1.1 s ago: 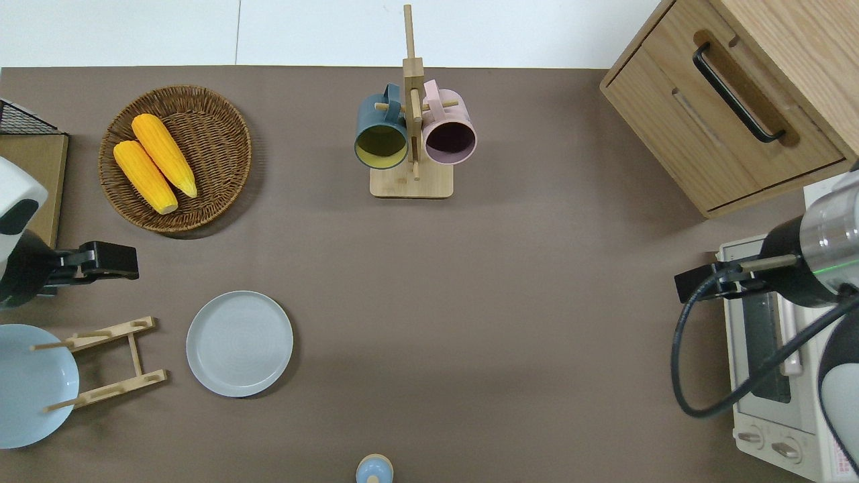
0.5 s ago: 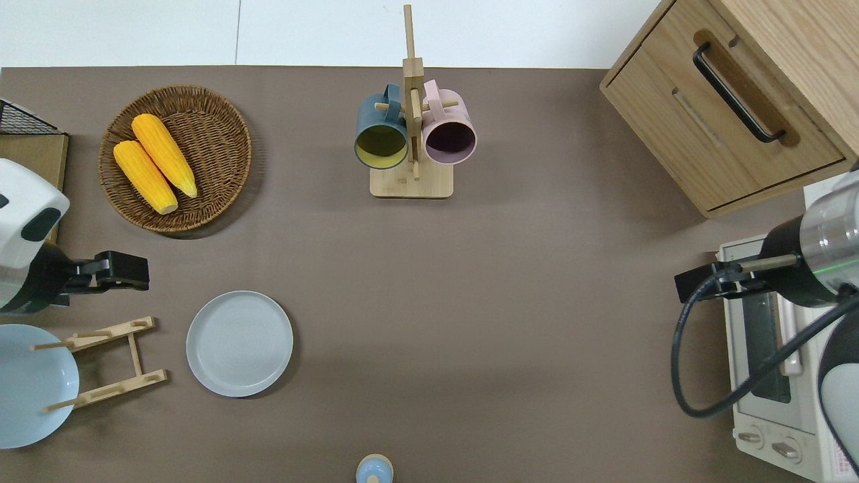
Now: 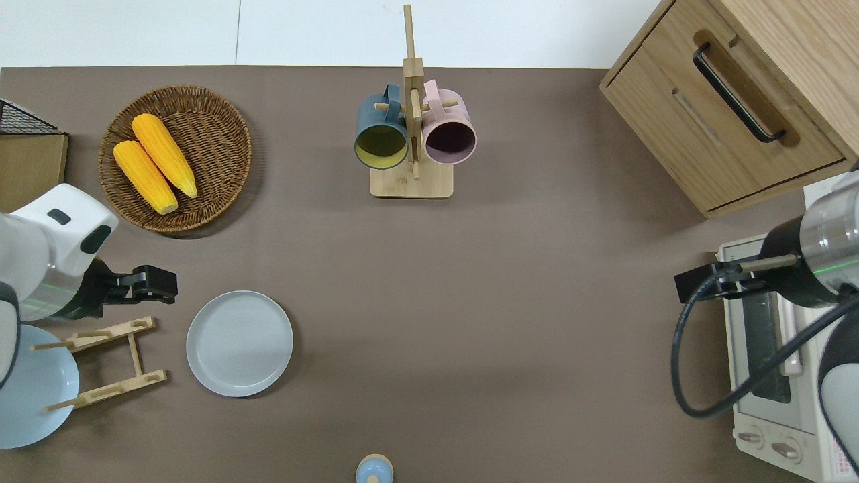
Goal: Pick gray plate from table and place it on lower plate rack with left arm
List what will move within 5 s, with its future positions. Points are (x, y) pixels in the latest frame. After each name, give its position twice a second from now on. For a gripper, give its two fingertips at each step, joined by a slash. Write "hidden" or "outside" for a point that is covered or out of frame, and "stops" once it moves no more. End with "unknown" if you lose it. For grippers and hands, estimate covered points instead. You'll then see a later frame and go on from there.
gray plate: (240, 343) (240, 343) (240, 343) (240, 343) (240, 342) (243, 333) (207, 332) (169, 332) (130, 331) (76, 357) (80, 368)
robot's left gripper: (170, 297)/(104, 311) (194, 324)/(134, 334) (211, 339)/(157, 349) (218, 344)/(172, 352) (205, 350)/(191, 352) (198, 343)/(193, 344) (173, 332)/(171, 332) (142, 332)/(141, 333) (67, 341)/(64, 341) (7, 369)/(5, 370) (18, 382)/(15, 382)

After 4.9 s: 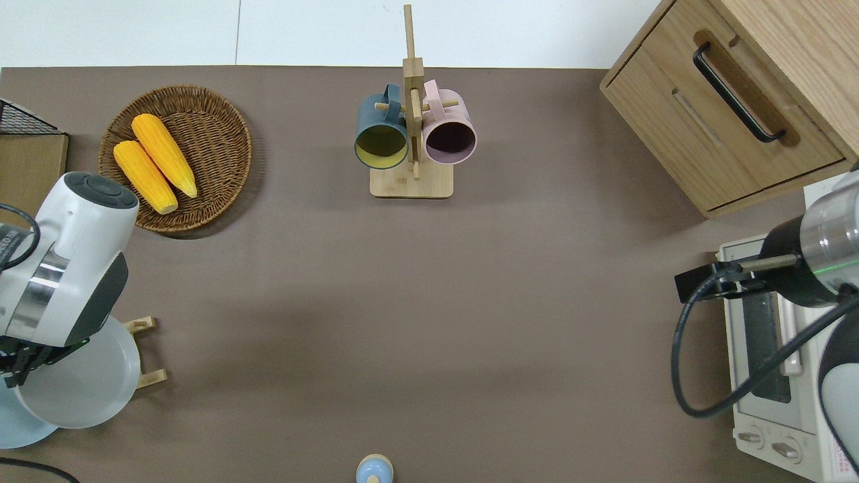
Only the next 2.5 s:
gray plate: (78, 369) (87, 365) (94, 361) stops
robot's left gripper: (15, 382)/(13, 382) (34, 377)/(31, 378) (66, 370)/(31, 379) (112, 340)/(43, 362) (145, 310)/(67, 328) (146, 292)/(69, 302)

